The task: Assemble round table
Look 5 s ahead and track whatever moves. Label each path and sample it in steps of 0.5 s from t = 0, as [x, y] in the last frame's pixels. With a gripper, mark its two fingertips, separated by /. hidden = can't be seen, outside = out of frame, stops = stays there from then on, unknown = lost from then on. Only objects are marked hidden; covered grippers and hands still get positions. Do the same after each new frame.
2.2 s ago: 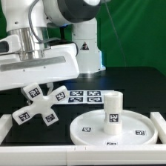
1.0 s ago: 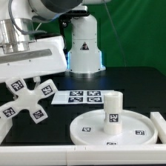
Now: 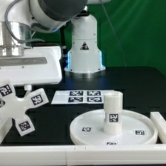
white cross-shaped table base: [14, 108] [25, 115] [27, 119] [24, 122] [26, 128] [36, 117] [44, 121] [44, 121] stops
gripper: [8, 109]/[19, 108] [19, 115]/[30, 114] [24, 121]/[35, 121] [20, 125]/[31, 125] [11, 125]/[40, 126] [18, 102]/[46, 101] [15, 105]/[43, 105] [22, 101]/[51, 98] [18, 104]/[47, 103] [26, 105]/[53, 107] [26, 106]/[53, 110]

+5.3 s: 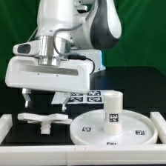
white cross-shaped table base: [45, 120] [45, 121] [44, 121] [44, 122] [43, 121] [43, 121] [44, 121] [47, 121] stops
gripper: [30, 108]/[57, 111] [35, 113]/[62, 116] [33, 115]/[60, 118] [32, 117]/[59, 120] [35, 116]/[63, 118] [34, 118]/[61, 121] [33, 119]/[60, 122] [35, 119]/[62, 121] [38, 118]/[65, 121] [35, 118]/[63, 121] [36, 122]/[64, 124]

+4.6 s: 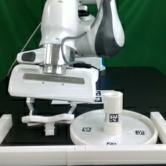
gripper: [35, 119]/[63, 121] [37, 122]/[65, 124] [41, 120]/[57, 122] [41, 121]/[57, 122] [33, 121]/[59, 121] [39, 114]/[67, 112] [42, 114]/[69, 111] [27, 109]/[55, 101] [31, 110]/[58, 100] [36, 110]/[62, 98] [35, 113]/[60, 99]

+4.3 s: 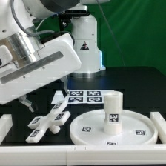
white cross-shaped table base: [49, 122] [49, 122] [49, 122] [49, 122] [49, 122] [49, 122] [49, 122] [49, 122] [49, 122] [49, 117] [57, 102]
gripper: [36, 110]/[62, 98] [36, 110]/[62, 98] [34, 118]/[59, 104] [35, 122]/[59, 108] [36, 124]/[60, 110] [35, 125]/[60, 111] [34, 127]/[60, 113] [35, 129]/[60, 116] [38, 129]/[59, 118] [40, 128]/[57, 119] [40, 105]/[59, 97]

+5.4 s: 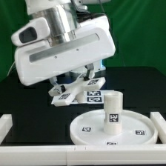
white cross-shaped table base: [77, 89] [85, 83] [94, 78] [105, 74] [114, 79] [113, 86] [113, 86] [114, 87] stops
gripper: [65, 94]/[85, 87] [64, 91]/[84, 84] [84, 80]/[103, 75] [96, 77]/[114, 74] [105, 83]/[121, 80] [104, 89]/[120, 86] [105, 91]/[121, 87] [104, 91]/[121, 87] [100, 92]/[124, 87] [101, 90]/[126, 84] [103, 91]/[124, 87]

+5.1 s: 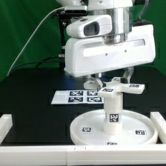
gripper: [105, 91]/[122, 87] [104, 91]/[123, 87] [104, 90]/[124, 89] [105, 89]/[122, 90] [105, 88]/[123, 90] [101, 80]/[130, 78] [103, 84]/[132, 78] [102, 88]/[126, 79] [101, 95]/[126, 86] [105, 93]/[123, 88] [103, 91]/[124, 89]

